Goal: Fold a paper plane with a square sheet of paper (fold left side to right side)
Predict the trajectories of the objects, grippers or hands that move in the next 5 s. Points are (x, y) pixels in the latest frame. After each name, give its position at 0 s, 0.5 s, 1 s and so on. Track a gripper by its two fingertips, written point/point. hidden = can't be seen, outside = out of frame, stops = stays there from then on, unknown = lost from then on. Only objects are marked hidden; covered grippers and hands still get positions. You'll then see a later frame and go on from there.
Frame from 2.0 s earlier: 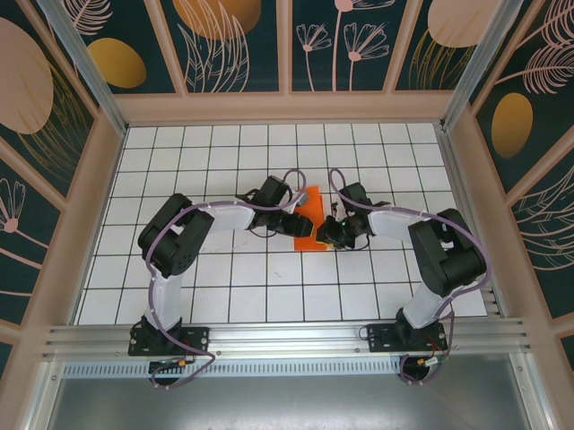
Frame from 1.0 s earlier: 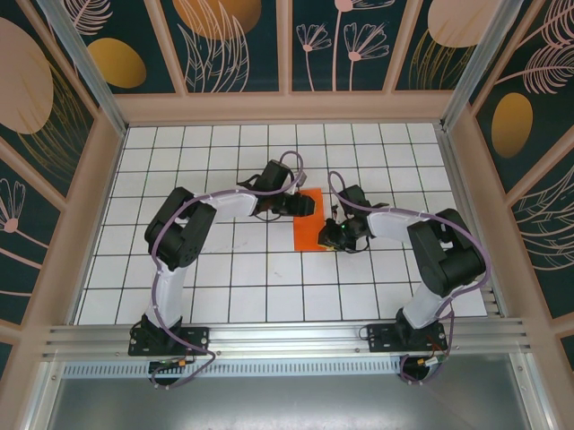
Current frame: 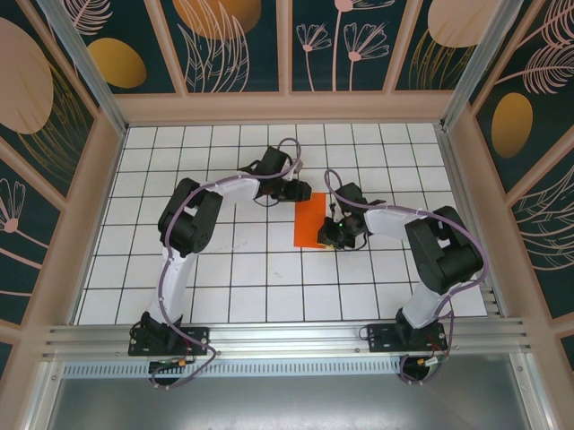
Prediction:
robot's left gripper: (298, 196)/(308, 195) (285, 181)/(297, 181) (275, 197)/(286, 196) (295, 224)/(304, 223) (296, 230)/(305, 229) (296, 230)/(305, 229) (292, 231)/(303, 230) (290, 219)/(303, 223) (309, 236)/(324, 246) (311, 235)/(327, 246) (317, 239)/(321, 242)
robot's right gripper: (321, 243)/(324, 244) (318, 239)/(325, 241) (327, 201)/(339, 206) (318, 192)/(330, 195) (316, 191)/(328, 194) (310, 195)/(320, 198) (310, 204)/(318, 206) (312, 207)/(316, 209) stops

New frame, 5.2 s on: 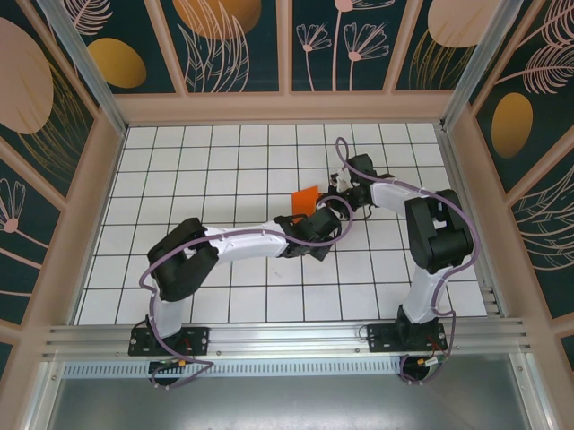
robot's left gripper: (320, 241)/(320, 241) (321, 238)/(321, 238) (320, 241)/(320, 241) (316, 238)/(317, 238) (300, 230)/(300, 230) (296, 227)/(296, 227) stops
robot's right gripper: (314, 211)/(317, 213) (337, 189)/(347, 196) (333, 238)/(333, 238) (327, 243)/(327, 244) stops

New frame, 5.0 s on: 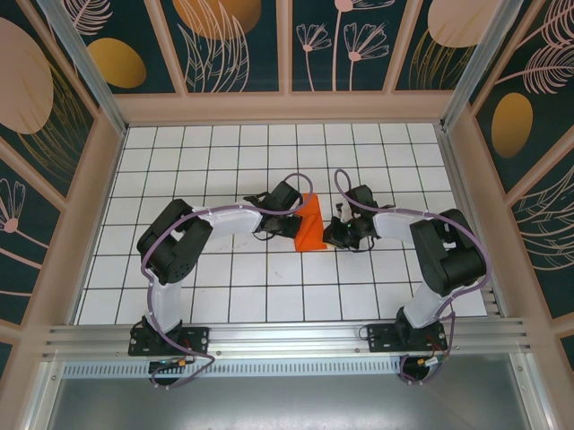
robot's left gripper: (292, 228)/(292, 228) (291, 228)/(292, 228) (291, 227)/(291, 227) (291, 228)/(291, 228) (291, 228)/(291, 228) (291, 228)/(291, 228) (291, 228)/(291, 228) (291, 227)/(291, 227) (278, 207)/(292, 210) (297, 222)/(308, 223) (302, 239)/(312, 240)
robot's right gripper: (324, 241)/(325, 242) (324, 241)/(325, 242) (323, 241)/(325, 242) (323, 226)/(325, 227) (306, 217)/(307, 218) (307, 224)/(308, 225) stops

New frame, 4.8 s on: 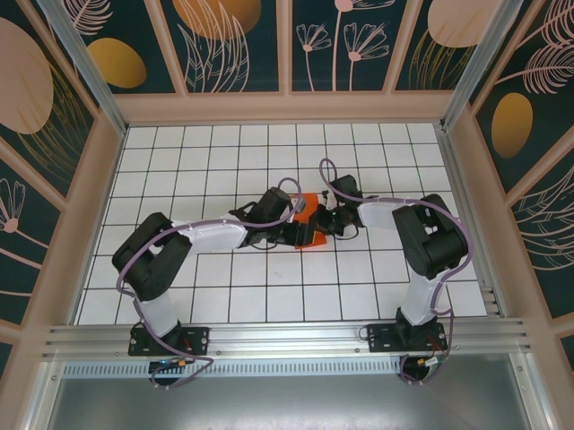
robot's left gripper: (302, 236)/(312, 237) (300, 242)/(310, 243) (298, 246)/(307, 248) (298, 246)/(307, 248) (297, 246)/(306, 248) (297, 245)/(306, 247) (297, 245)/(306, 247) (298, 244)/(308, 246) (310, 226)/(319, 229) (307, 235)/(316, 237) (302, 243)/(309, 245)
robot's right gripper: (309, 227)/(311, 228) (309, 227)/(311, 228) (309, 227)/(311, 228) (309, 221)/(309, 222) (304, 233)/(305, 233) (305, 231)/(306, 232) (315, 223)/(316, 224) stops

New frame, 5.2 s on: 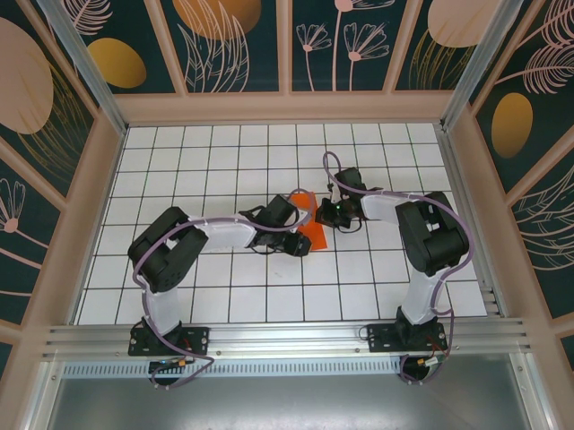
robot's left gripper: (301, 247)/(308, 250) (293, 256)/(301, 258) (310, 235)/(317, 238) (304, 245)/(311, 247) (298, 251)/(305, 253) (298, 251)/(305, 253) (298, 251)/(305, 253) (298, 251)/(305, 253) (292, 246)/(303, 248) (291, 224)/(303, 225) (296, 228)/(298, 229)
robot's right gripper: (317, 221)/(319, 221) (317, 221)/(318, 221) (317, 221)/(318, 221) (317, 221)/(318, 221) (316, 220)/(318, 221) (309, 220)/(311, 220) (306, 229)/(307, 229) (316, 223)/(317, 223) (320, 219)/(322, 220) (327, 200)/(339, 203) (326, 211)/(336, 214)

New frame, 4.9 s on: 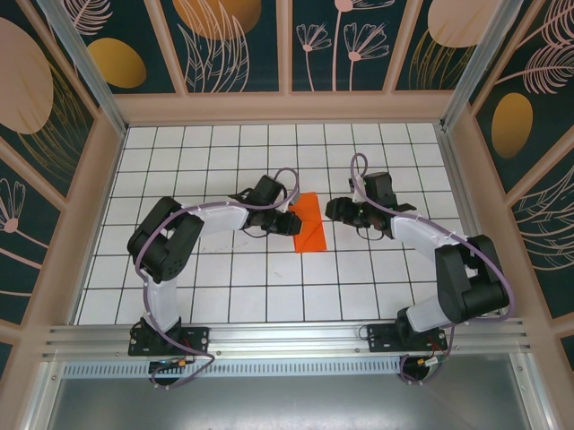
orange paper: (307, 222) (306, 219) (306, 216) (306, 212) (314, 158) (302, 143) (298, 152) (289, 180) (284, 204) (289, 211) (290, 213)
robot's left gripper: (296, 229)/(300, 229) (289, 229)/(290, 229) (287, 227)/(290, 228) (260, 195)/(287, 197) (263, 170)/(284, 169) (293, 166)/(296, 167) (292, 171)/(293, 171) (277, 208)/(277, 209) (276, 222)/(278, 224) (297, 208)/(315, 218) (238, 195)/(261, 190)
robot's right gripper: (327, 210)/(338, 214) (315, 216)/(324, 220) (301, 222)/(309, 225) (310, 207)/(311, 207) (328, 152)/(328, 152) (309, 150)/(309, 150) (322, 150)/(326, 151) (372, 193)/(385, 198) (384, 196)/(397, 202) (369, 200)/(381, 205) (308, 197)/(317, 200)

